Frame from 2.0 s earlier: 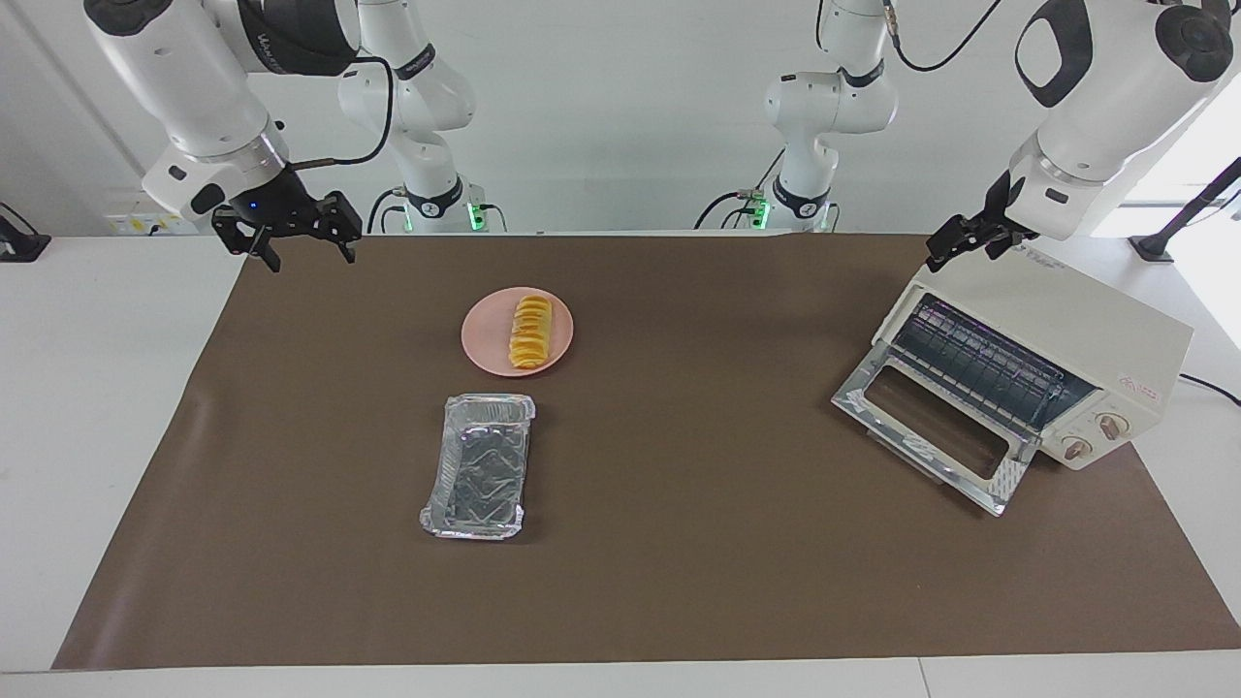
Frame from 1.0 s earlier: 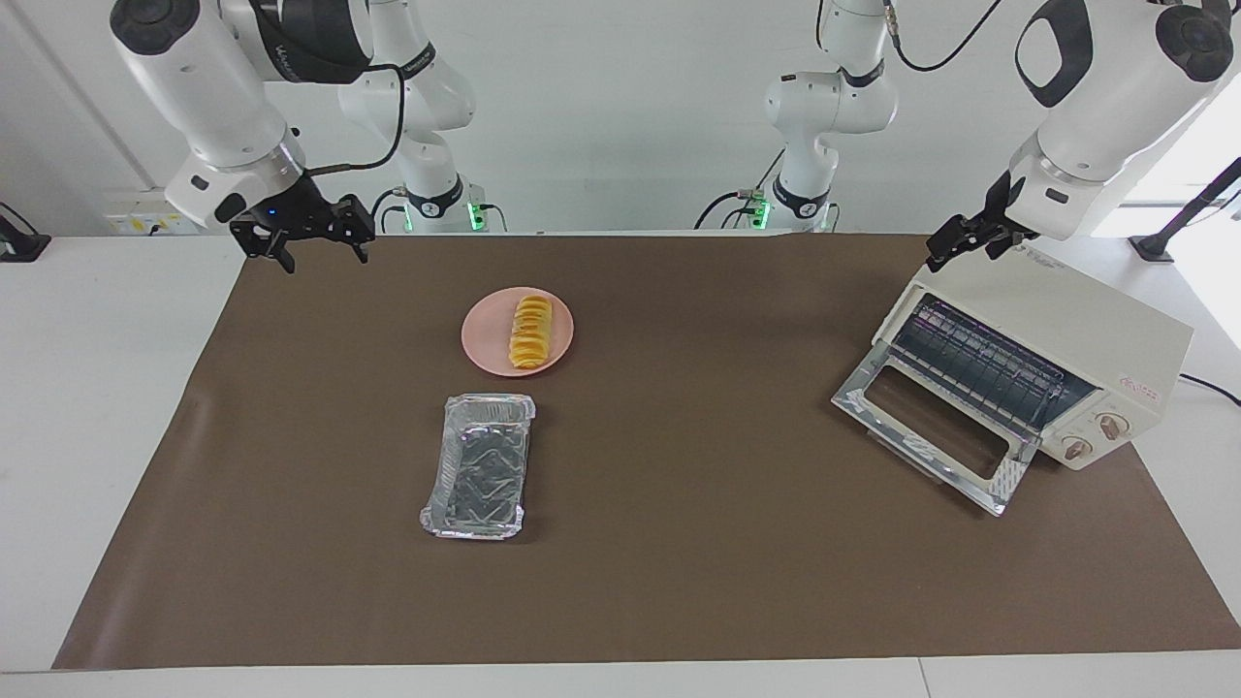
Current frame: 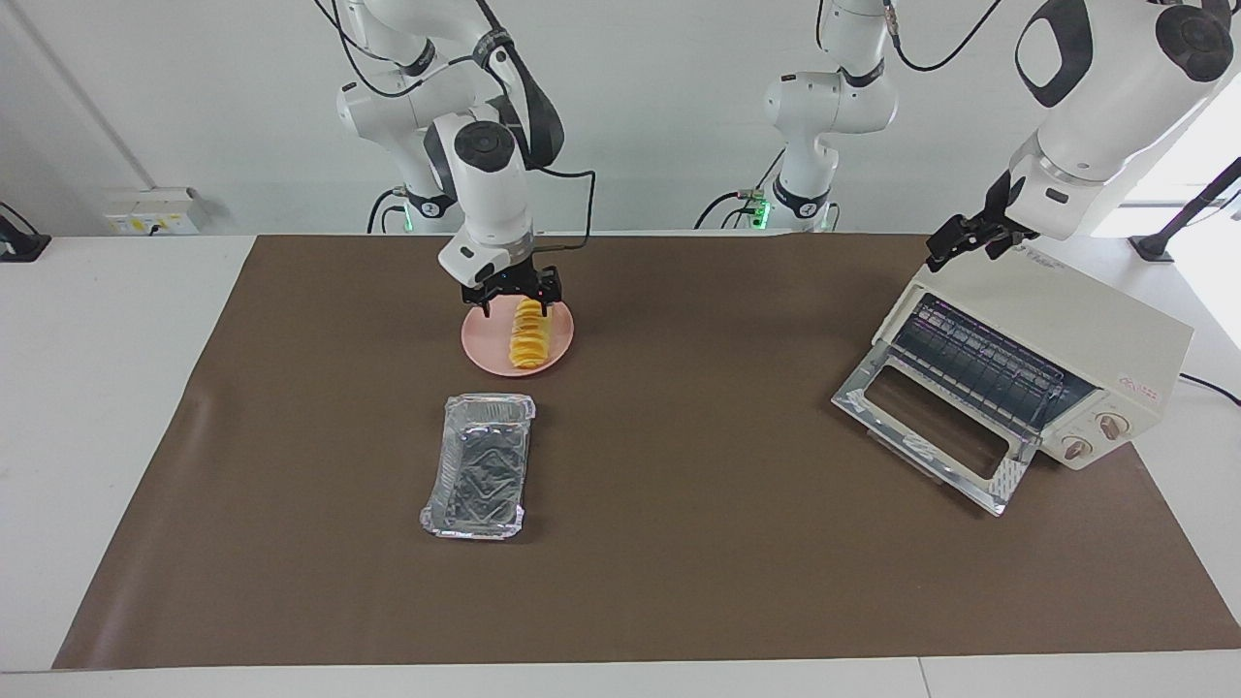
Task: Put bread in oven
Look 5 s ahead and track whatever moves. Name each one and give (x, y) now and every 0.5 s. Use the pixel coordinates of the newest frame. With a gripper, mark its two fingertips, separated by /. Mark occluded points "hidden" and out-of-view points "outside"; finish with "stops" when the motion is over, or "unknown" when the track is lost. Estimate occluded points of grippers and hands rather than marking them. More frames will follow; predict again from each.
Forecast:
yellow ridged bread loaf: (529, 332) (529, 332) (529, 332) (529, 330) (521, 331) (497, 377) (479, 444) (478, 471) (477, 483) stops
robot's right gripper: (489, 314)/(541, 314) (494, 336)/(543, 335) (506, 340)/(554, 340) (520, 346)/(542, 346) (521, 339)/(529, 340) (481, 386)/(490, 386) (470, 460)/(478, 459) (470, 486)/(478, 486) (466, 490)/(491, 488) (443, 487)/(502, 482) (410, 478)/(470, 475)

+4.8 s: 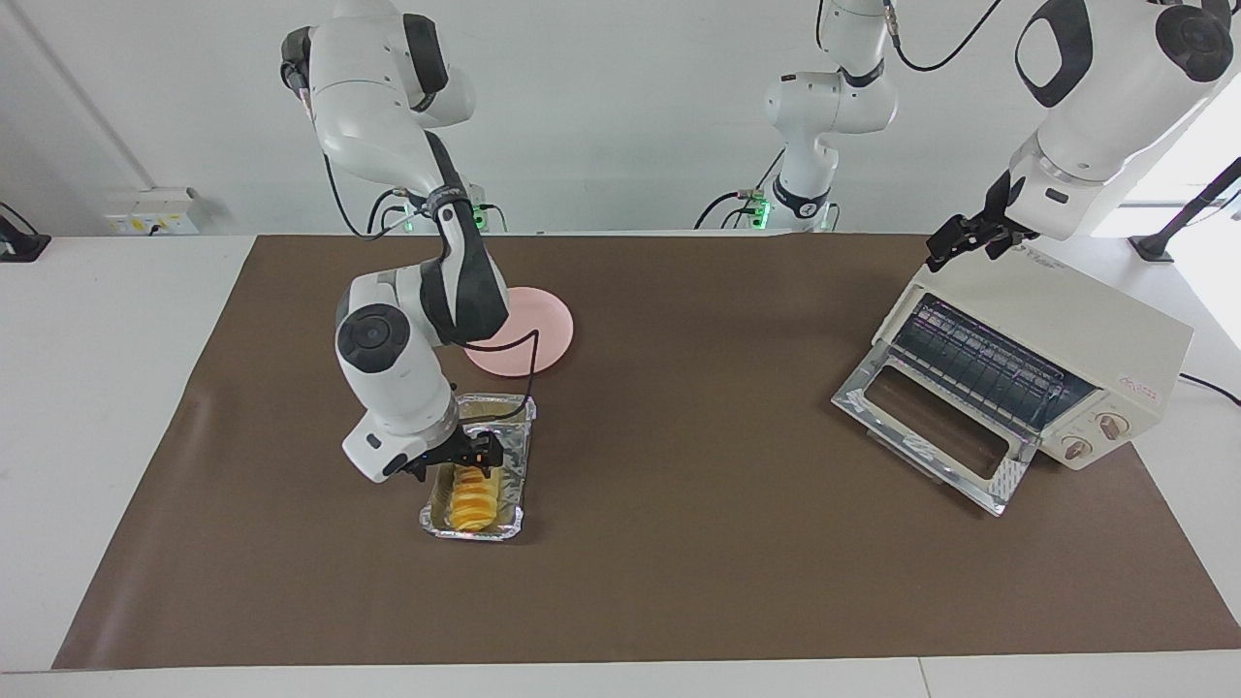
yellow ridged bread loaf: (477, 485) (477, 485) (472, 483) (474, 483) (480, 475) (571, 434) (675, 403) (701, 417) stops
aluminium foil tray: (479, 465) (479, 465) (479, 465) (479, 464) (487, 455) (580, 414) (688, 387) (714, 400) stops
robot's left gripper: (937, 266)/(992, 253) (937, 266)/(992, 253) (937, 266)/(992, 253) (937, 266)/(992, 253) (937, 266)/(992, 253) (937, 266)/(992, 253) (937, 266)/(992, 253) (937, 266)/(992, 253) (937, 266)/(992, 253) (932, 269)/(988, 257) (836, 304)/(898, 300)
robot's right gripper: (424, 477)/(484, 474) (404, 477)/(463, 473) (418, 478)/(459, 475) (441, 477)/(442, 477) (443, 471)/(444, 471) (516, 431)/(518, 431) (651, 387)/(652, 387) (671, 415)/(672, 415) (673, 422)/(674, 422) (639, 413)/(684, 411) (512, 373)/(574, 377)

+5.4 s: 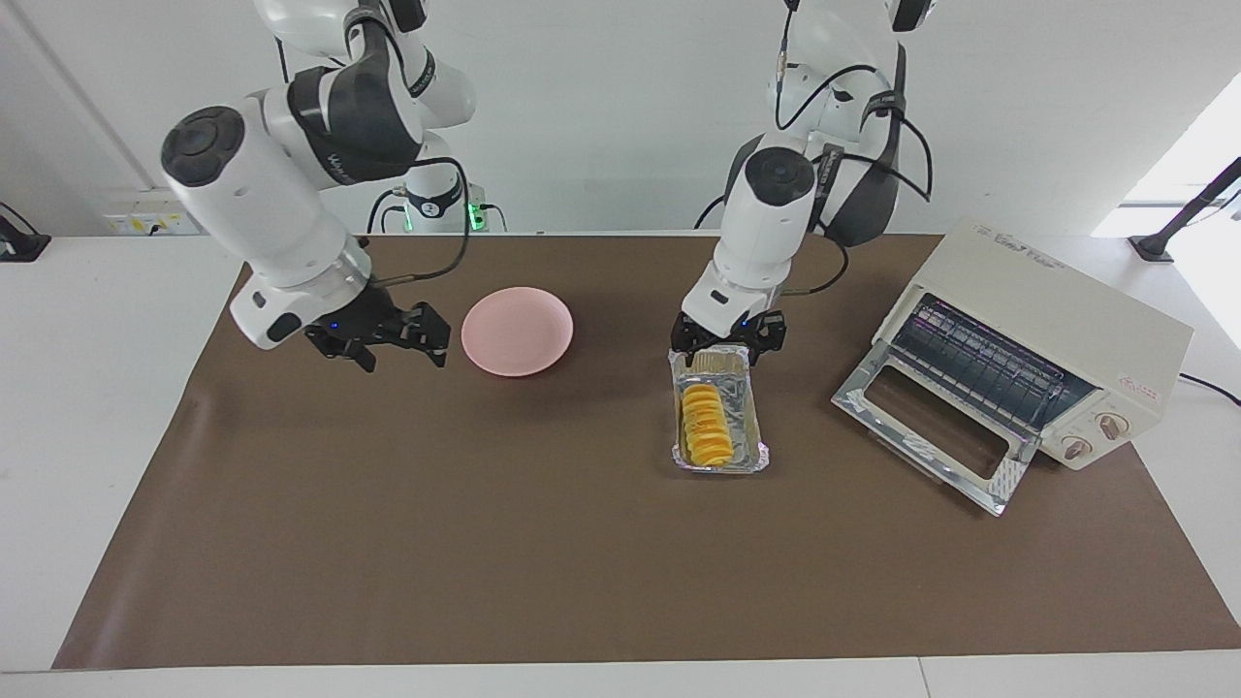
yellow ridged bread loaf: (704, 425) (704, 425) (704, 425) (704, 425) (726, 431) (868, 457) (963, 434) (999, 413) (997, 404) (989, 397) (995, 393)
aluminium foil tray: (716, 409) (716, 409) (716, 409) (717, 409) (735, 415) (869, 439) (959, 413) (990, 394) (988, 387) stops
robot's left gripper: (692, 365)/(750, 364) (662, 384)/(715, 382) (652, 390)/(690, 388) (663, 399)/(681, 397) (685, 402)/(686, 402) (812, 432)/(813, 432) (913, 413)/(914, 413) (942, 403)/(943, 403) (955, 394)/(955, 393) (934, 399)/(934, 398) (945, 394)/(946, 393)
robot's right gripper: (372, 366)/(437, 362) (267, 353)/(338, 343) (275, 274)/(345, 265) stops

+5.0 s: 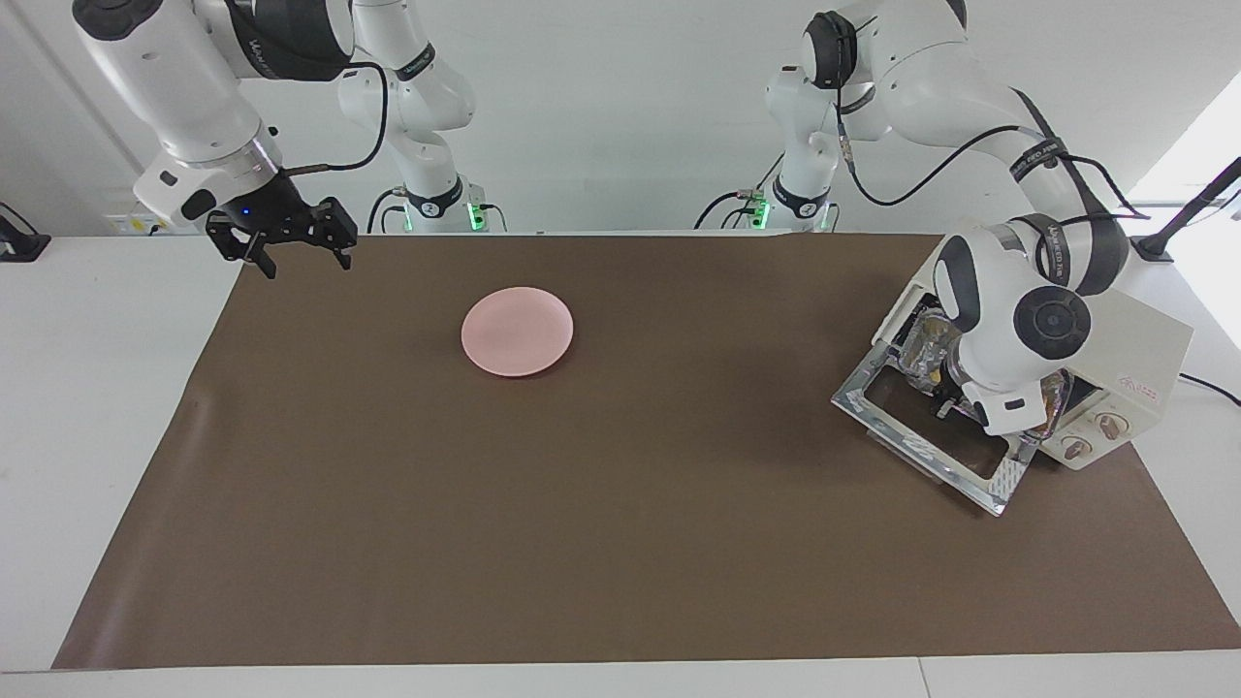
robot's left gripper: (944, 394)/(945, 393) (958, 391)/(958, 390) (959, 382)/(959, 381) (958, 372)/(958, 371) (955, 367)/(955, 366) (956, 366)/(957, 364) (948, 384)/(970, 355) (966, 383)/(1009, 346) (984, 318)/(1040, 296) (985, 259)/(1042, 243) (958, 257)/(1015, 246)

